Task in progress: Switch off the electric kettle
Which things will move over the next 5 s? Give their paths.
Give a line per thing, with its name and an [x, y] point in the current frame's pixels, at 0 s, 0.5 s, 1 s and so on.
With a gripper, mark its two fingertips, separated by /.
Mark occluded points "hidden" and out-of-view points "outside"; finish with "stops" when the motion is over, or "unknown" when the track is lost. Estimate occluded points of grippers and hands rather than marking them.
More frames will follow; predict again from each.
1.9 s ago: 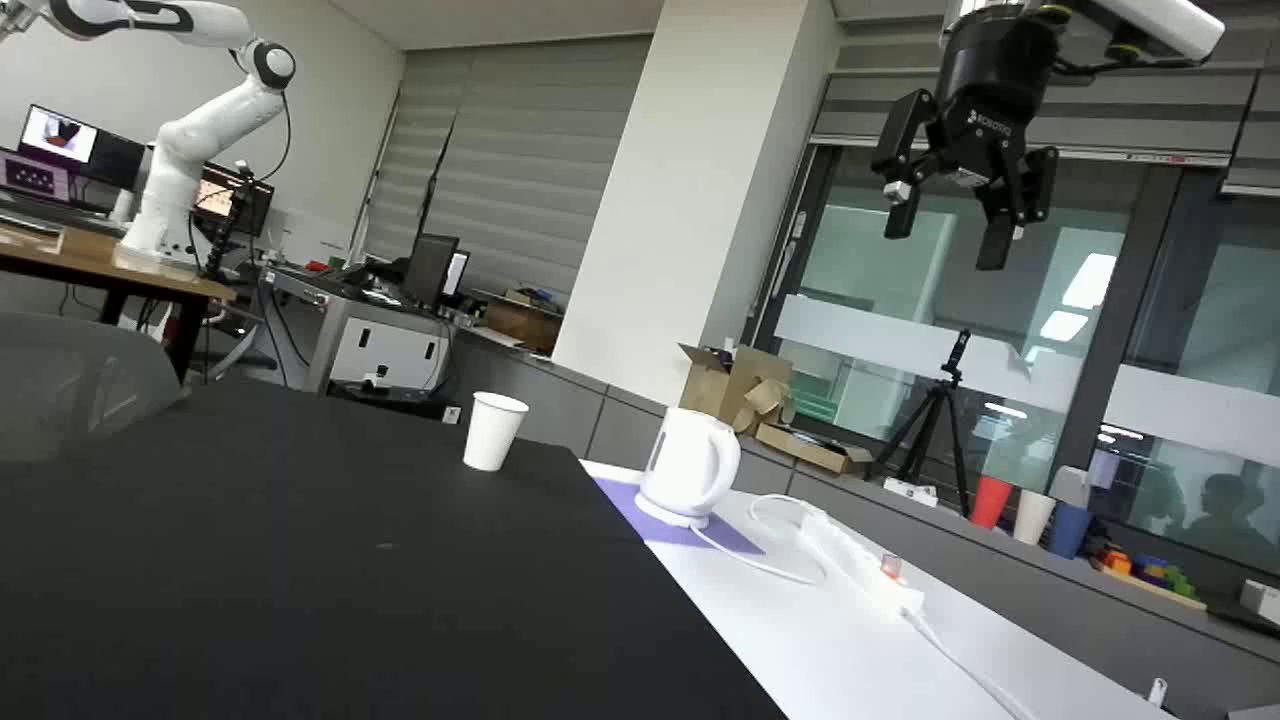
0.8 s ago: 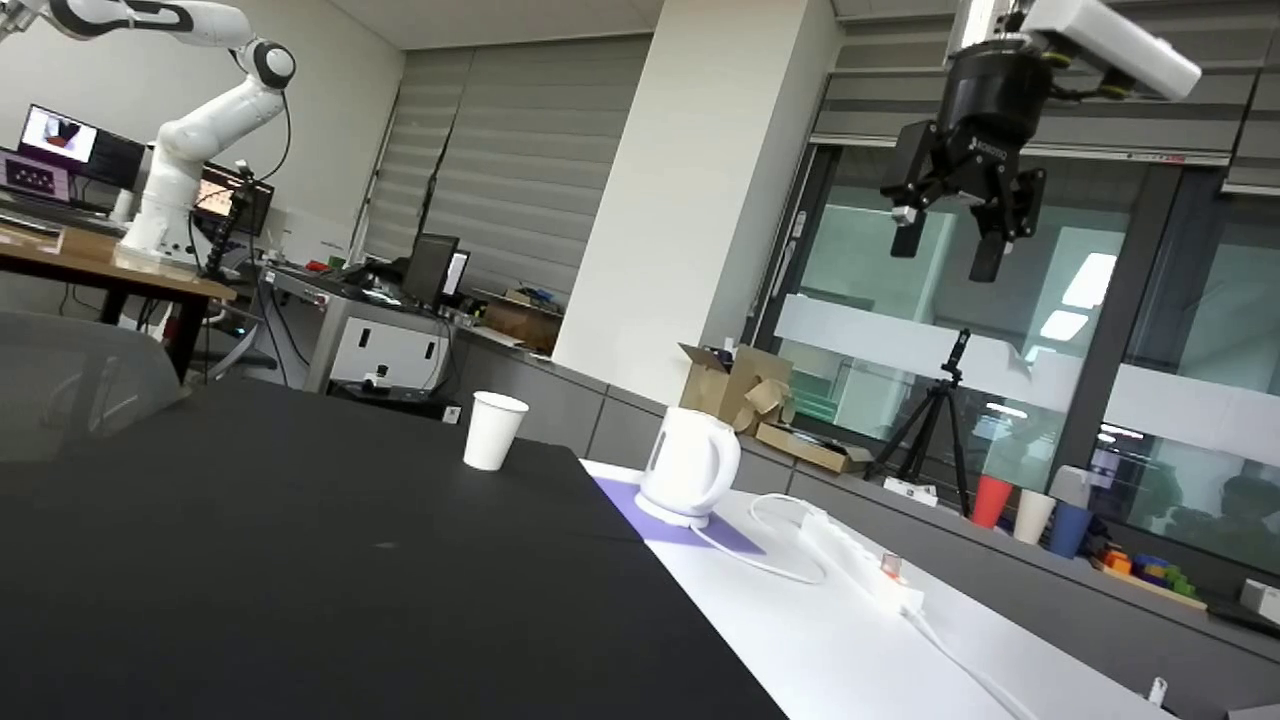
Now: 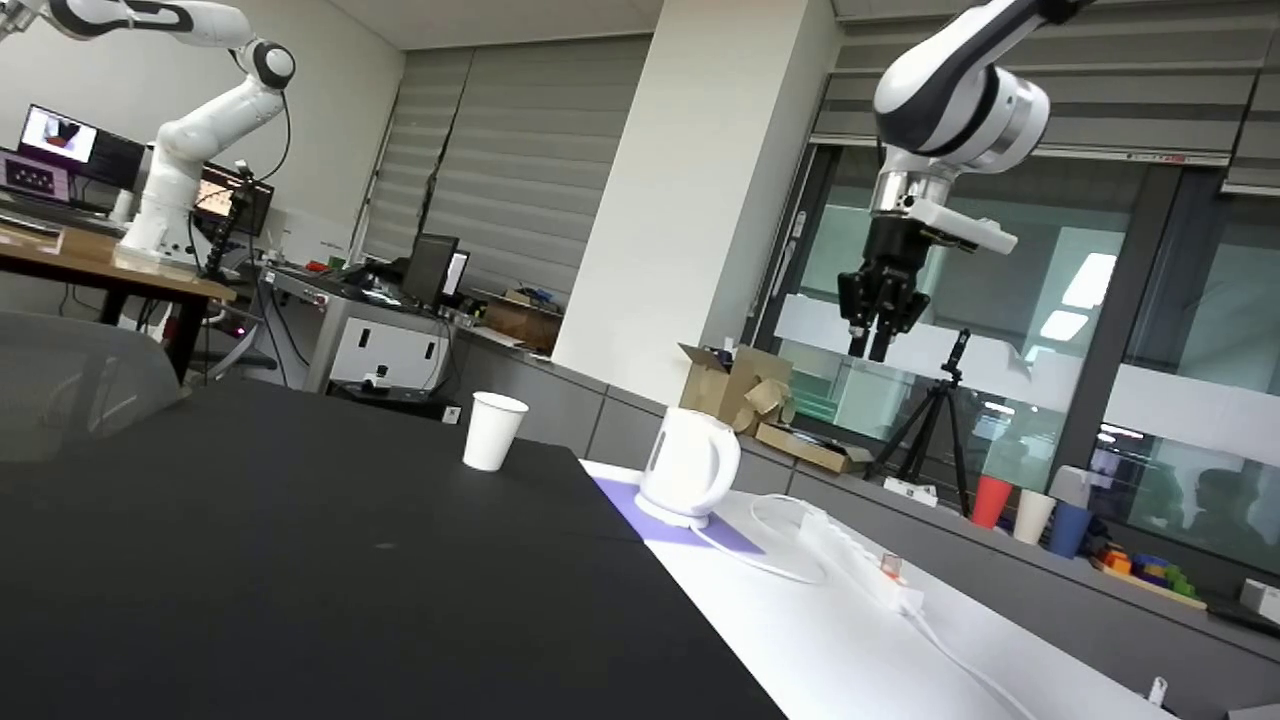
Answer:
gripper: [876, 360]/[856, 356] [806, 372]/[806, 371] [799, 377]/[799, 377] [799, 379]/[798, 379] [786, 407]/[785, 407] [752, 430]/[752, 430] [745, 433]/[745, 433] stops

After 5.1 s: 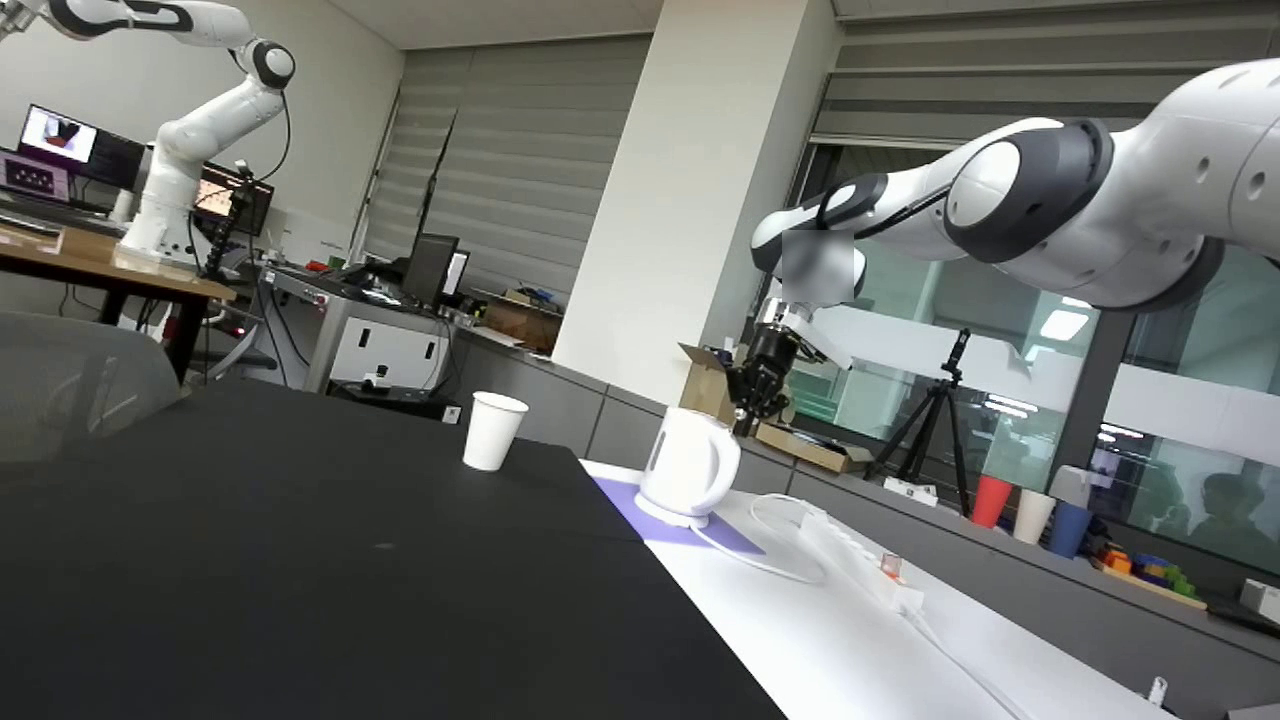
gripper: [740, 437]/[740, 437] [732, 437]/[732, 437] [721, 428]/[721, 428] [713, 418]/[713, 418] [727, 384]/[726, 384] [743, 341]/[743, 341] [748, 340]/[747, 340] [746, 340]/[746, 340] [751, 373]/[751, 373] [752, 402]/[752, 402] [748, 424]/[748, 424]

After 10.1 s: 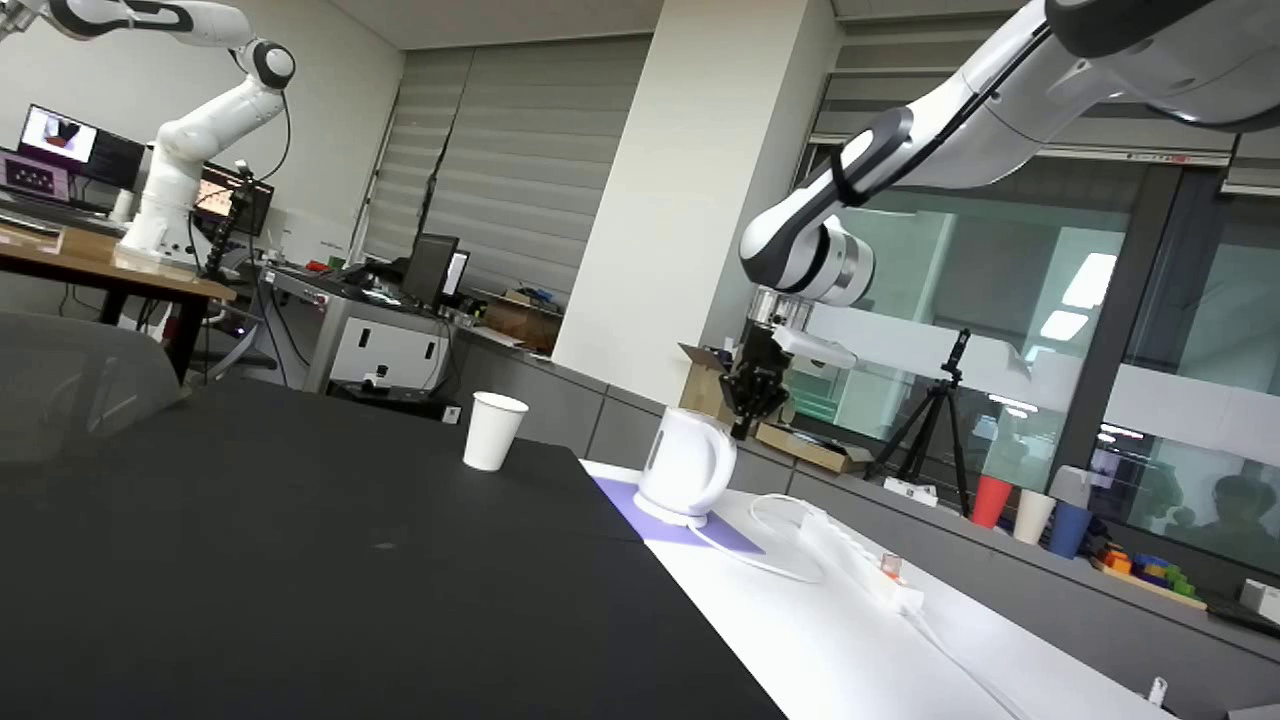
gripper: [738, 439]/[738, 438] [738, 441]/[737, 441] [737, 446]/[737, 446] [742, 448]/[741, 448] [741, 442]/[740, 442] [736, 438]/[736, 438] [733, 441]/[733, 440] [734, 442]/[733, 442] [735, 448]/[735, 448] [741, 438]/[741, 438] [767, 394]/[766, 393]

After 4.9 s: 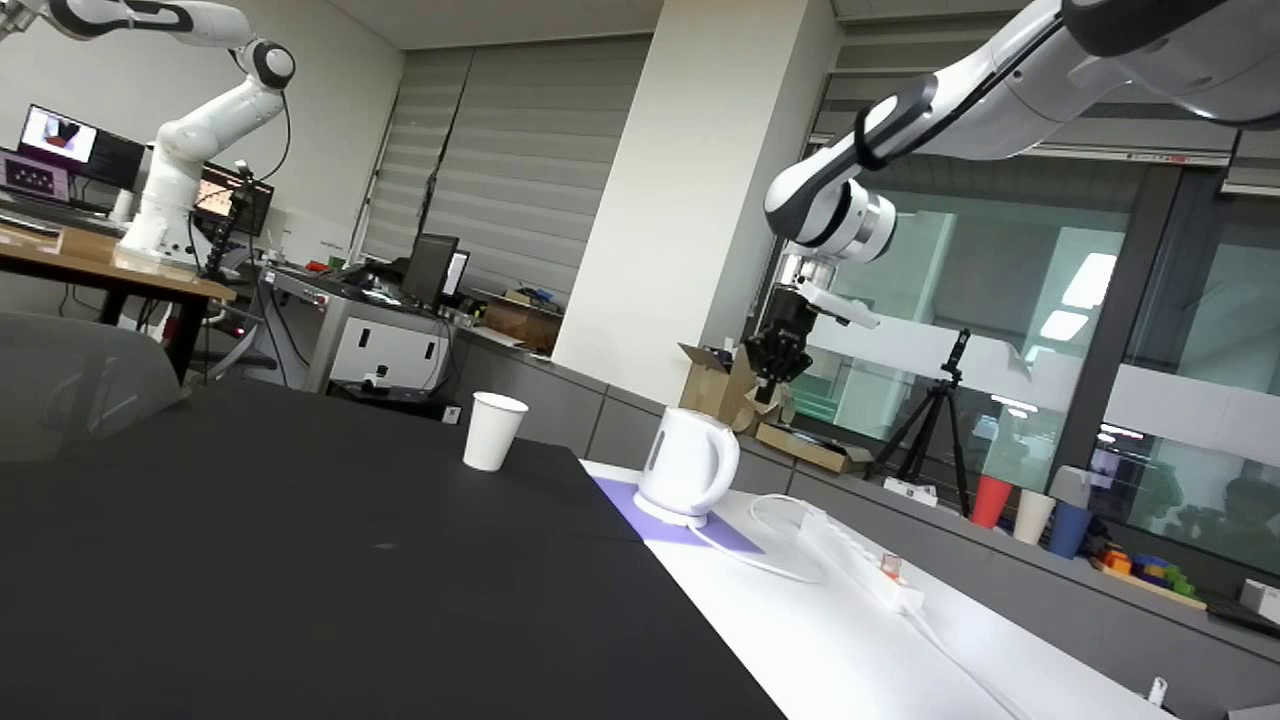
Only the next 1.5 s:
gripper: [761, 404]/[761, 404] [772, 384]/[771, 384] [784, 382]/[763, 378] [796, 377]/[756, 369]

